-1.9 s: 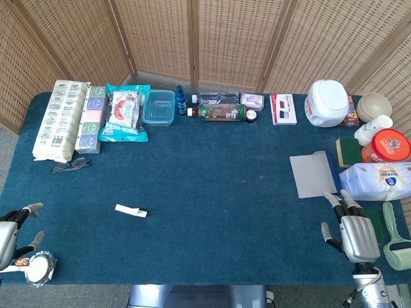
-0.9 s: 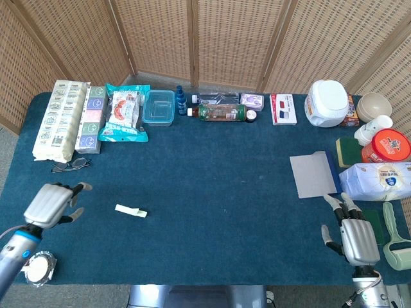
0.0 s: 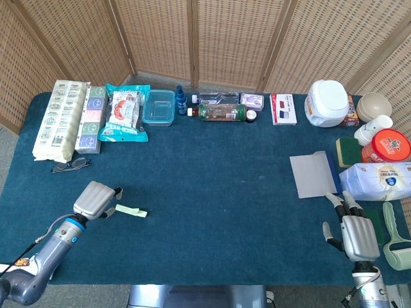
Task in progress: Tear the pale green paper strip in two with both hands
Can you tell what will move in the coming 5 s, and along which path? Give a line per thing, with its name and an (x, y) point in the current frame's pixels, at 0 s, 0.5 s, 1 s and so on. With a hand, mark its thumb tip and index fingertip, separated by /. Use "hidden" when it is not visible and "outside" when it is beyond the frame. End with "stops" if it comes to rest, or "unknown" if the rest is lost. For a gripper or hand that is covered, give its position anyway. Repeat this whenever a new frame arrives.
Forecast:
pale green paper strip piece: (126, 210) (126, 210) (126, 210) (126, 210) (125, 210) (123, 207) (119, 199) (117, 197) (128, 195) (156, 193) (178, 193)
pale green paper strip piece: (138, 213) (138, 213) (138, 213) (138, 213) (136, 214) (134, 211) (130, 203) (128, 203) (138, 202) (167, 201) (189, 202)
left robot hand: (114, 209)/(119, 197) (118, 214)/(122, 203) (118, 214)/(123, 203) (119, 214)/(123, 203) (118, 211)/(120, 205) (116, 208)/(117, 202) (113, 201)/(114, 195) (111, 199)/(112, 193) (121, 196)/(124, 190) (150, 193)/(152, 187) (171, 192)/(174, 186)
right robot hand: (326, 223)/(326, 193) (327, 223)/(328, 193) (329, 223)/(329, 194) (331, 224)/(333, 194) (334, 226)/(335, 196) (334, 226)/(336, 196) (330, 224)/(332, 195) (314, 223)/(315, 194) (295, 219)/(294, 190) (272, 211)/(269, 183) (257, 204)/(251, 186)

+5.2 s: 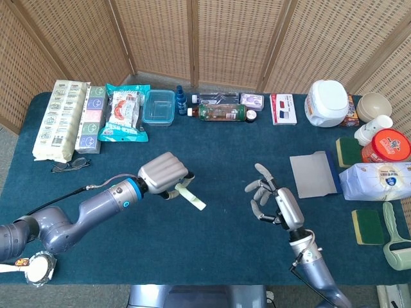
pale green paper strip piece: (186, 193) (191, 194) (192, 192) (193, 191) (194, 192) (196, 193) (199, 195) stops
pale green paper strip piece: (198, 203) (204, 205) (204, 201) (205, 200) (206, 200) (209, 202) (211, 203) stops
left robot hand: (179, 192)/(182, 187) (184, 193)/(187, 188) (185, 191)/(188, 186) (186, 190)/(189, 185) (187, 191)/(190, 186) (189, 193)/(192, 187) (192, 194)/(195, 188) stops
right robot hand: (252, 201)/(246, 190) (249, 203)/(253, 167) (238, 209)/(240, 177) (228, 210)/(228, 185) (220, 213)/(219, 191) (213, 215)/(211, 192) (207, 219)/(204, 194) (205, 219)/(202, 196) (204, 218)/(202, 198) (205, 216)/(202, 201) (206, 213)/(202, 204)

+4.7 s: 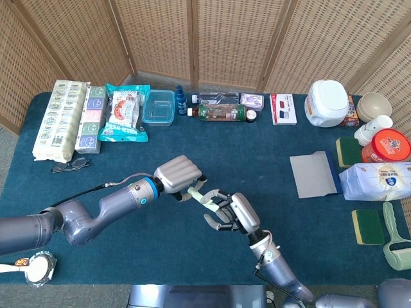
right robot hand: (205, 215)/(202, 202) (206, 212)/(202, 205) (207, 211)/(201, 205) (209, 210)/(201, 204) (210, 210)/(200, 202) (210, 210)/(200, 202) (211, 210)/(200, 203) (212, 210)/(202, 207) (212, 210)/(205, 213) (213, 210)/(207, 216) (216, 209)/(210, 215)

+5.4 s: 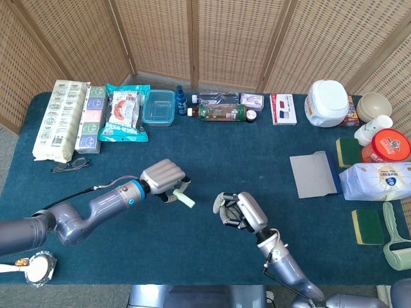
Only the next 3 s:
pale green paper strip piece: (184, 198) (163, 187) (163, 181) (189, 172) stops
left robot hand: (177, 196)/(180, 191) (156, 190)/(156, 185) (152, 187)/(154, 177) (156, 191)/(168, 154) (129, 198)/(138, 156) (73, 218)/(72, 174) (43, 235)/(33, 193)
right robot hand: (222, 205)/(215, 212) (234, 197)/(223, 185) (247, 200)/(236, 181) (259, 197)/(249, 176) (273, 195)/(265, 171) (294, 197)/(290, 171) (320, 208)/(319, 178)

